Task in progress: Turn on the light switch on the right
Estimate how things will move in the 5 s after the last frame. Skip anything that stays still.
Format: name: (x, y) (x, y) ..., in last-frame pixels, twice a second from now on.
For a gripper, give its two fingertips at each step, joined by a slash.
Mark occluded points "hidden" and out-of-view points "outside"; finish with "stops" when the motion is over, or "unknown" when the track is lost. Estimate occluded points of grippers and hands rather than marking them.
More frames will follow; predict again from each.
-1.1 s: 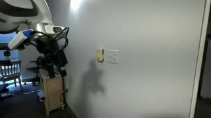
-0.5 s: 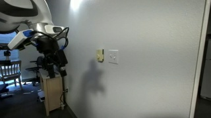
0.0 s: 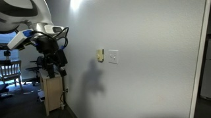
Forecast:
gripper: (64, 75)/(53, 77) (66, 74)/(54, 77) (73, 71)/(58, 76) (77, 72)/(61, 77) (77, 72)/(60, 77) (78, 72)/(63, 79) (87, 70)/(74, 79) (95, 65)/(85, 74) (95, 65)/(85, 73) (103, 67)/(93, 75) (106, 64)/(100, 72)

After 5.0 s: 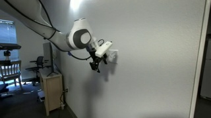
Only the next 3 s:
gripper: (106, 64)/(100, 72) (114, 64)/(110, 72) (113, 62)/(109, 70) (113, 61)/(109, 69) (114, 60)/(109, 69) (114, 60)/(110, 69) (114, 58)/(111, 67)

